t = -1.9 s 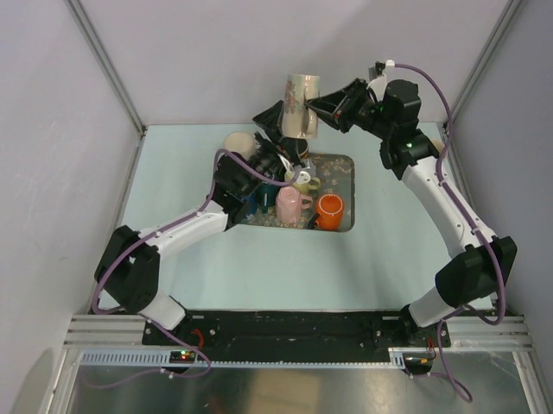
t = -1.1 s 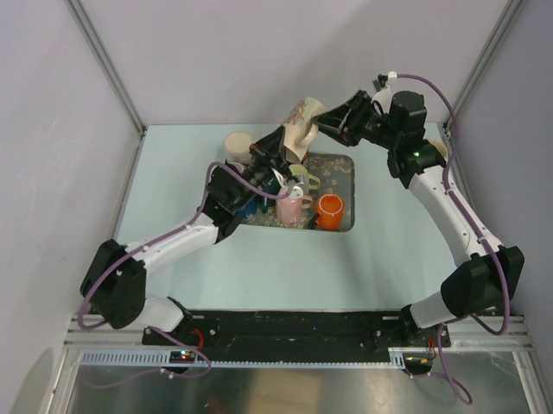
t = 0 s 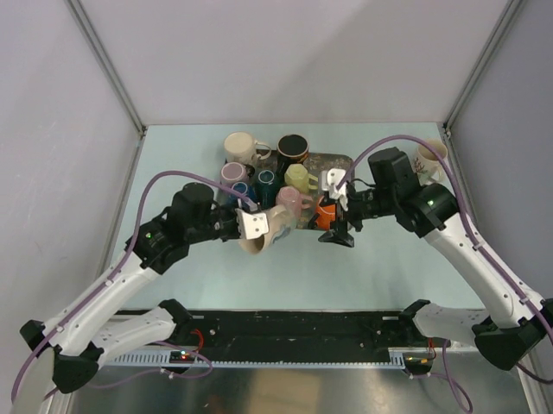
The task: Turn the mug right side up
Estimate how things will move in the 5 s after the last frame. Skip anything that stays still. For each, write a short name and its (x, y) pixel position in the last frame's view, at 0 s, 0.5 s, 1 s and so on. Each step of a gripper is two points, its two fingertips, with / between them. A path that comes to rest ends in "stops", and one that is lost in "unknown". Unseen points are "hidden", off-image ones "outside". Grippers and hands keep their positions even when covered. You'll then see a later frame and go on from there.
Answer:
tall cream mug with blue print: (266, 229) (269, 236) (273, 232) (281, 229) (289, 211) (344, 163) (386, 145) (396, 152) (393, 157) (393, 166) (394, 175)
robot's left gripper: (256, 214)/(256, 214) (259, 219)/(259, 220) (266, 217)/(266, 217) (251, 184)/(260, 210) (251, 192)/(265, 211) (241, 172)/(258, 191) (232, 173)/(249, 194) (224, 178)/(239, 199) (224, 180)/(239, 201) (225, 186)/(239, 208) (226, 194)/(239, 216)
robot's right gripper: (319, 238)/(320, 205) (305, 240)/(303, 212) (283, 231)/(281, 219) (293, 229)/(293, 223) (297, 216)/(297, 210) (357, 159)/(361, 156) (391, 146)/(397, 145) (399, 153)/(404, 153) (395, 159)/(399, 158) (395, 166)/(400, 166) (392, 187)/(399, 187)

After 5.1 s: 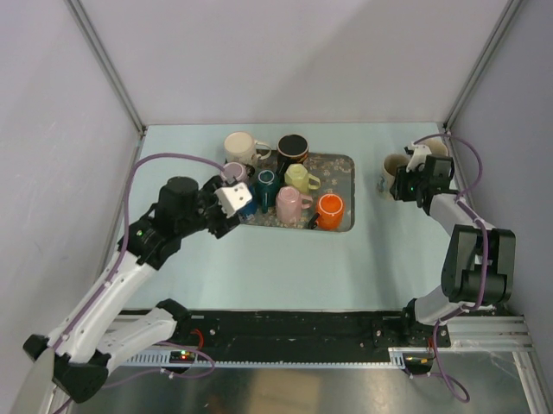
tall cream mug with blue print: (394, 176) (396, 175) (398, 164) (398, 160) (398, 160) hidden (399, 160) stops
robot's left gripper: (225, 194)/(239, 216) (227, 193)/(240, 215) (228, 194)/(241, 215) (229, 193)/(242, 215) (229, 192)/(242, 214) (231, 188)/(252, 212) (226, 185)/(249, 209) (212, 180)/(237, 202) (205, 179)/(232, 199) (202, 166)/(231, 180) (202, 170)/(231, 184)
robot's right gripper: (391, 190)/(399, 190) (395, 191)/(400, 191) (399, 178)/(404, 178) (399, 174)/(404, 174) (397, 167)/(417, 167) (354, 176)/(377, 165) (307, 160)/(331, 149) (293, 155)/(317, 147) (284, 151)/(305, 140) (279, 150)/(297, 134) (301, 147)/(320, 134)

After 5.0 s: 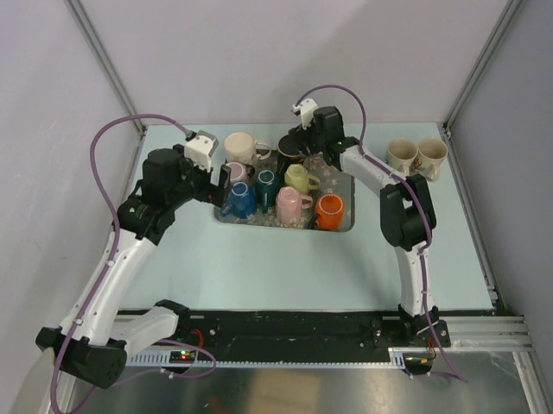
black skull mug with red interior: (293, 153) (303, 154) (313, 156) (313, 156) (309, 156) (293, 154) stops
yellow mug: (300, 179) (314, 183) (321, 185) stops
robot's left gripper: (202, 170)/(231, 184) (204, 173)/(233, 187) (205, 176)/(234, 190) (206, 175)/(235, 190) (206, 175)/(234, 190) (206, 175)/(234, 190) (204, 175)/(232, 189) (196, 177)/(225, 190) stops
robot's right gripper: (301, 147)/(320, 134) (318, 142)/(337, 131) (326, 150)/(349, 137) (316, 155)/(342, 148) (305, 154)/(327, 149) (284, 157)/(305, 149) (281, 158)/(306, 150) (281, 166)/(305, 161) (283, 167)/(307, 160) (275, 167)/(300, 163) (295, 168)/(313, 163)

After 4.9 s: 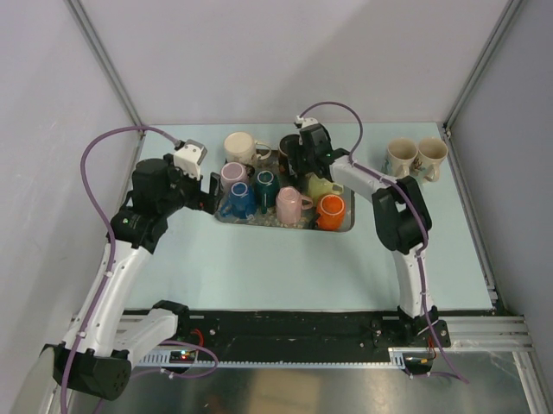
black skull mug with red interior: (293, 154) (292, 155) (291, 155) (293, 154) (304, 147) (306, 128) (294, 131) (281, 141) (280, 145) (273, 159) (254, 189)
yellow mug: (322, 186) (323, 188) (329, 189) (333, 188) (336, 186) stops
robot's left gripper: (194, 179)/(223, 191) (195, 179)/(224, 191) (195, 179)/(224, 191) (196, 179)/(224, 191) (207, 177)/(231, 197) (230, 160)/(246, 189) (234, 132)/(252, 160) (245, 126)/(261, 153) (258, 130)/(264, 141) (256, 147)/(257, 148) (235, 173)/(236, 175)
robot's right gripper: (292, 167)/(310, 163) (292, 172)/(304, 166) (296, 172)/(304, 169) (299, 175)/(303, 173) (310, 165)/(313, 165) (309, 140)/(311, 142) (298, 152)/(299, 154) (289, 162)/(289, 164) (288, 169)/(288, 170) (290, 164)/(292, 170) (302, 171)/(310, 153)

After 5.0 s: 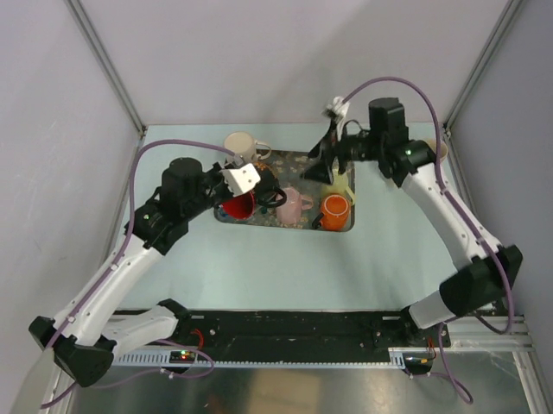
black skull mug with red interior: (252, 191) (242, 206) (246, 207) (257, 205) (308, 190) (364, 174) (375, 174) (377, 178) (378, 181) stops
robot's left gripper: (234, 174)/(235, 176) (226, 193)/(227, 195) (232, 192)/(233, 193) (237, 186)/(246, 195) (222, 155)/(249, 178) (225, 156)/(251, 180) (223, 163)/(247, 187) (177, 172)/(208, 178) (192, 198)/(215, 196) (206, 198)/(220, 196) (212, 193)/(220, 192)
robot's right gripper: (300, 176)/(308, 156) (291, 223)/(289, 195) (277, 212)/(275, 198) (279, 209)/(278, 204) (334, 205)/(336, 200) (380, 190)/(384, 188) (381, 191)/(385, 190) (382, 196)/(387, 195) stops

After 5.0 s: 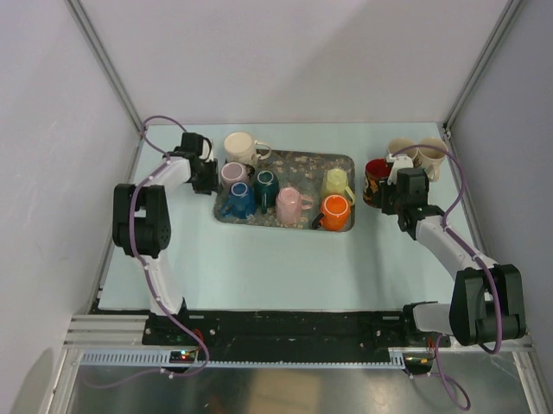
black skull mug with red interior: (378, 183) (378, 185) (378, 185) (369, 182) (362, 173) (356, 162) stops
floral tray: (284, 190) (284, 190) (284, 190) (276, 193) (261, 195) stops
yellow mug: (336, 185) (336, 185) (336, 185) (327, 185) (311, 185) stops
orange mug: (334, 213) (334, 213) (334, 213) (325, 213) (311, 214) stops
pink mug: (291, 205) (291, 205) (291, 205) (283, 209) (268, 212) stops
dark green mug: (267, 189) (267, 189) (267, 189) (256, 194) (241, 198) stops
blue mug: (240, 201) (240, 201) (240, 201) (230, 207) (216, 213) stops
lilac mug: (234, 177) (234, 177) (234, 177) (224, 183) (207, 188) stops
wide plain cream mug: (244, 148) (244, 148) (244, 148) (230, 154) (213, 159) stops
robot's left gripper: (212, 193)/(220, 192) (217, 194)/(219, 194) (218, 195)/(218, 195) (205, 203)/(205, 203) (187, 209)/(191, 207) (169, 202)/(181, 198) (170, 201)/(182, 196) (169, 202)/(184, 196) (159, 180)/(185, 172) (161, 145)/(185, 136) (170, 150)/(190, 140)
robot's right gripper: (383, 200)/(388, 199) (383, 202)/(387, 201) (382, 202)/(386, 201) (375, 200)/(380, 200) (365, 189)/(369, 188) (360, 176)/(365, 176) (359, 174)/(367, 174) (358, 173)/(369, 173) (347, 165)/(373, 161) (334, 193)/(357, 178) (336, 194)/(358, 178)

